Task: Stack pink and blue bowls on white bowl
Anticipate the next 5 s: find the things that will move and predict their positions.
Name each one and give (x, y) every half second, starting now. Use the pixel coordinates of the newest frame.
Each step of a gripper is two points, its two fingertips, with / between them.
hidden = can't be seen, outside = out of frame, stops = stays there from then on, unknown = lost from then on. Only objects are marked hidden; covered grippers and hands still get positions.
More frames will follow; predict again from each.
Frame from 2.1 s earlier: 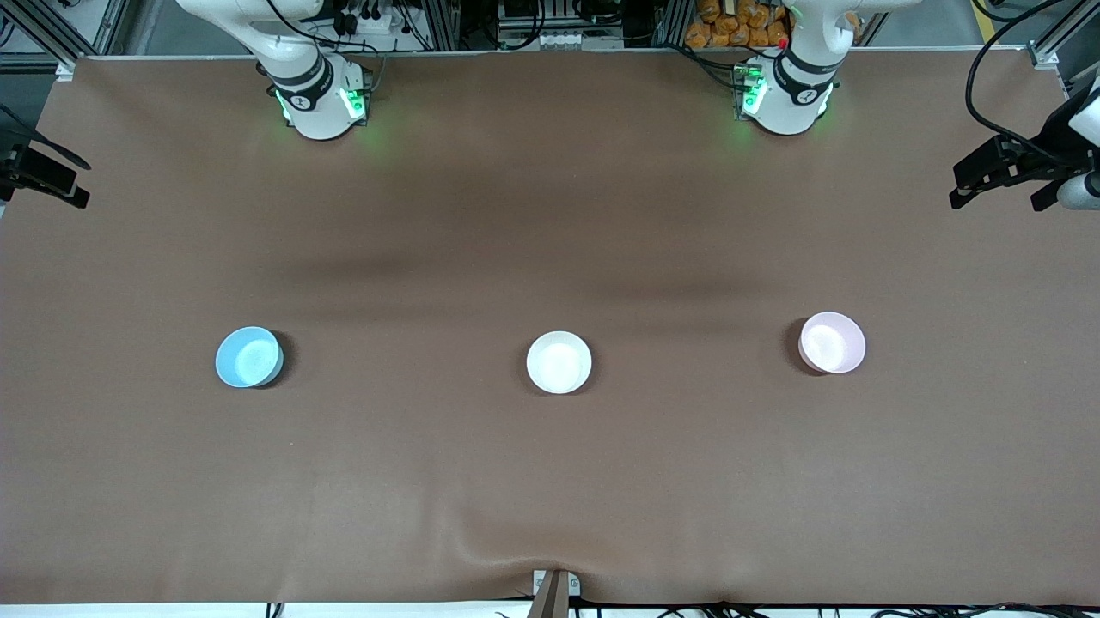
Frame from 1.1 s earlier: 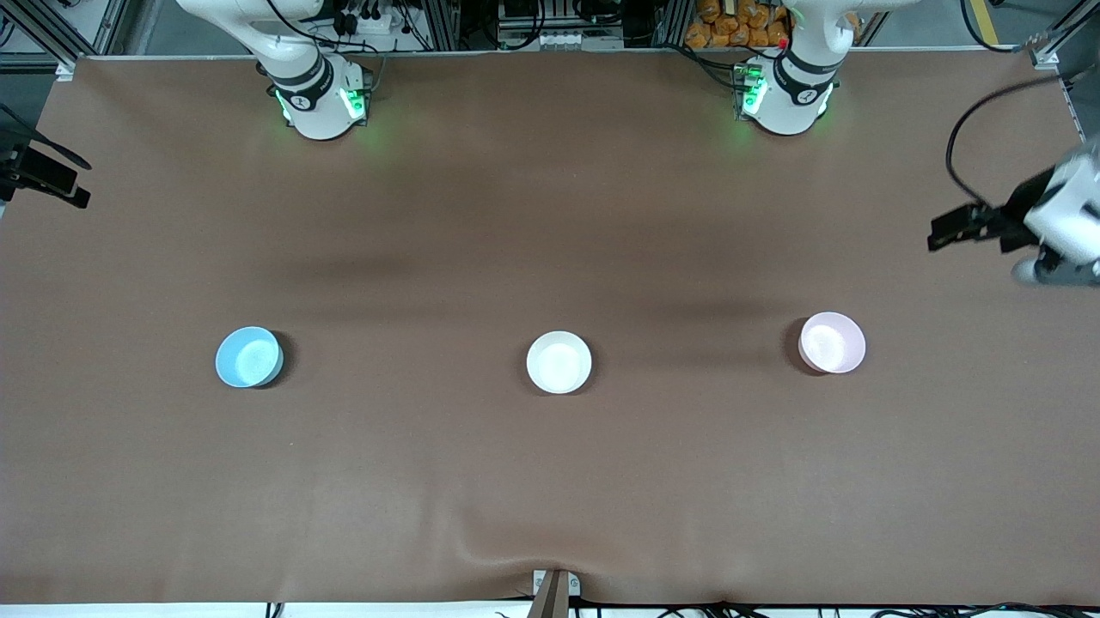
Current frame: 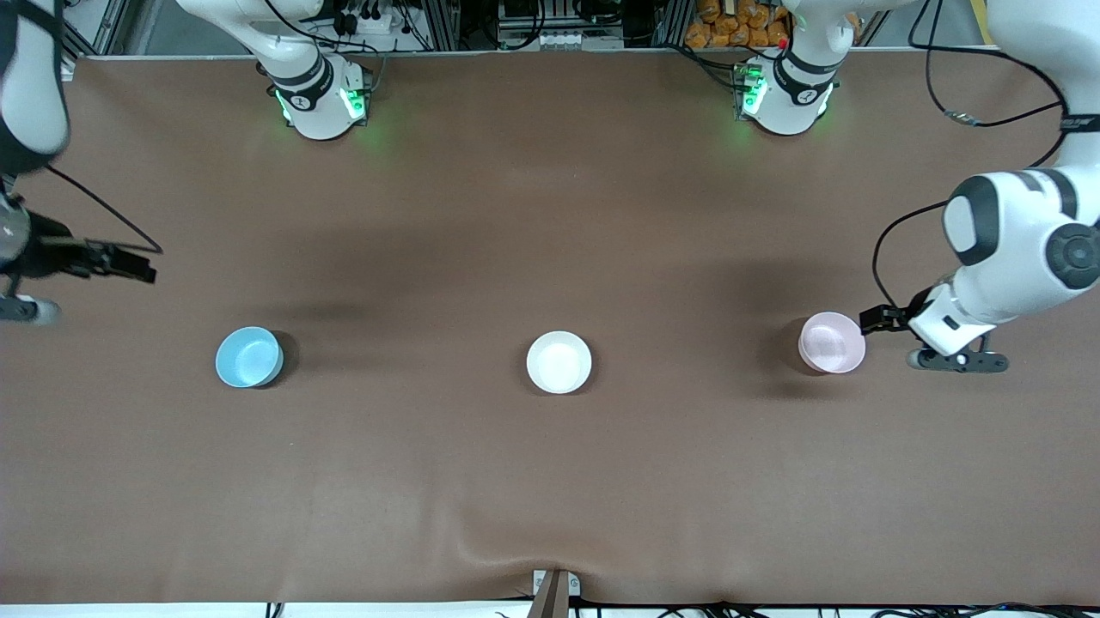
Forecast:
pink bowl: (832, 343) (832, 343) (830, 343) (812, 345) (754, 357) (656, 356) (597, 357) (569, 357) (555, 354) (558, 358) (559, 362)
robot's left gripper: (864, 332)/(914, 334) (854, 340)/(891, 344) (848, 344)/(867, 346) (852, 347)/(853, 347) (788, 360)/(789, 360) (689, 354)/(690, 354) (622, 351)/(623, 351) (598, 351)/(599, 351) (582, 347)/(583, 346) (588, 352)/(589, 352) (586, 355)/(589, 355)
robot's right gripper: (93, 274)/(152, 278) (136, 325)/(191, 326) (144, 340)/(198, 339) (179, 364)/(230, 362) (182, 372)/(227, 368) (189, 374)/(233, 369) (194, 377)/(237, 373) (197, 360)/(238, 357) (210, 355)/(242, 353) (231, 350)/(233, 350) (223, 346)/(224, 346)

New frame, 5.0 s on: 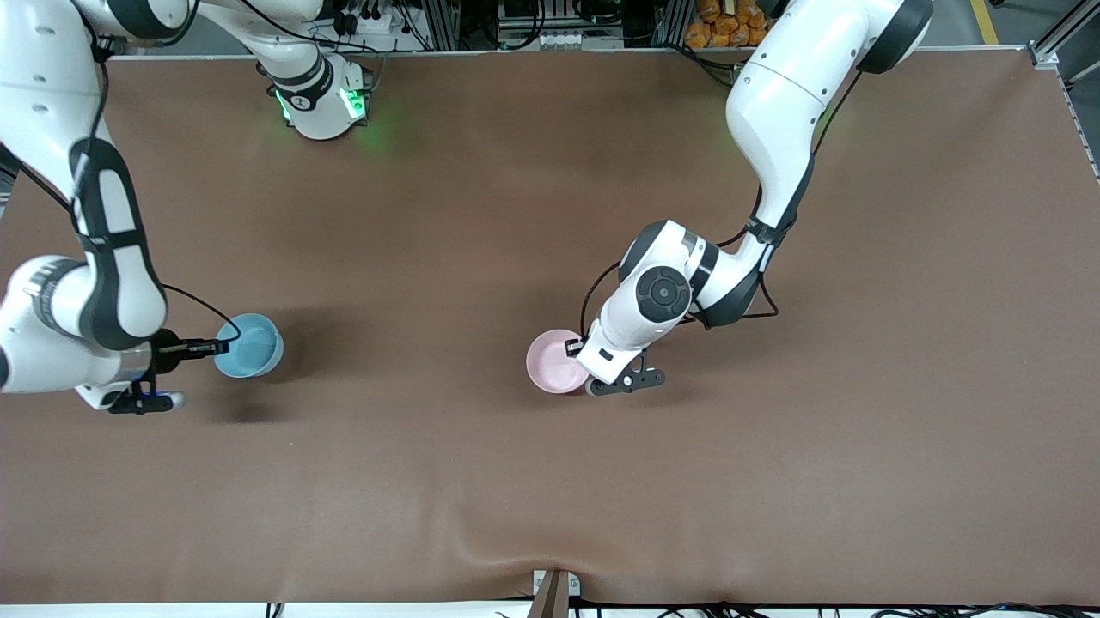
blue bowl: (249, 345) (256, 335) (337, 326) (437, 336) (515, 342) (546, 347) (554, 353) stops
robot's left gripper: (586, 355)/(589, 355) (577, 370)/(613, 364) (654, 379)/(707, 368) (781, 359)/(844, 353) (876, 289)/(948, 287) (881, 233)/(950, 230) (922, 242)/(991, 242) (923, 238)/(993, 237) (899, 234)/(968, 232) (905, 235)/(975, 233) (908, 236)/(977, 234)
robot's right gripper: (223, 346)/(224, 346) (233, 337)/(234, 337) (313, 326)/(314, 326) (411, 330)/(412, 330) (499, 332)/(500, 332) (524, 335)/(525, 336) (533, 344)/(533, 345) (531, 345)/(532, 346) (511, 343)/(536, 356) (409, 361)/(452, 374) (264, 340)/(310, 346)

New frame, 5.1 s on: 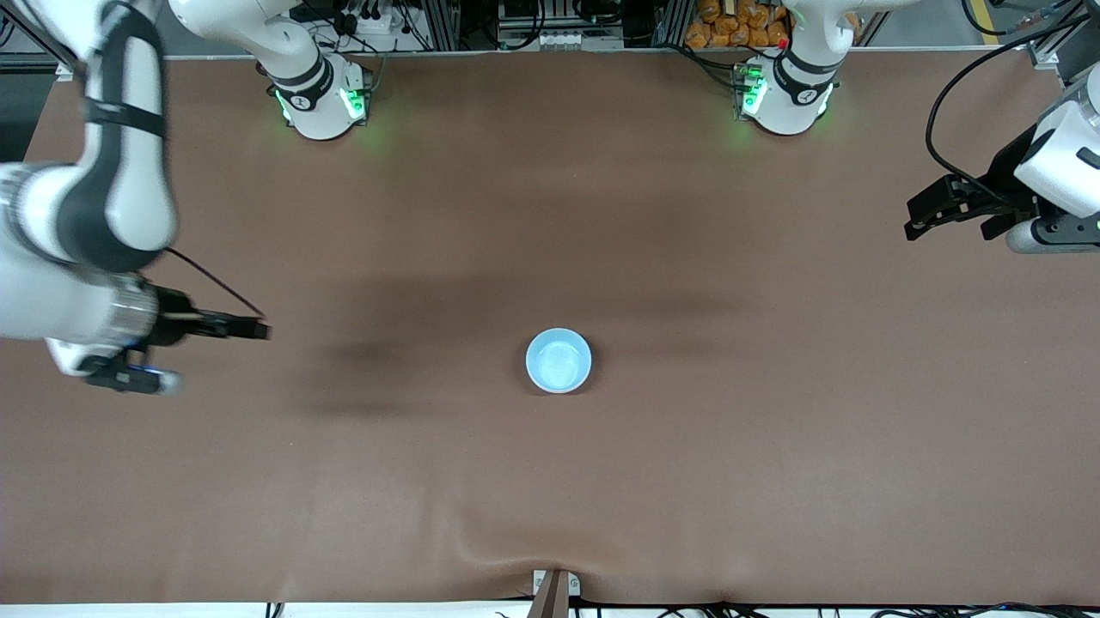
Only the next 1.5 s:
robot's right gripper: (220, 327)/(267, 332) (109, 273)/(166, 272) (77, 223)/(139, 223) (60, 213)/(125, 219)

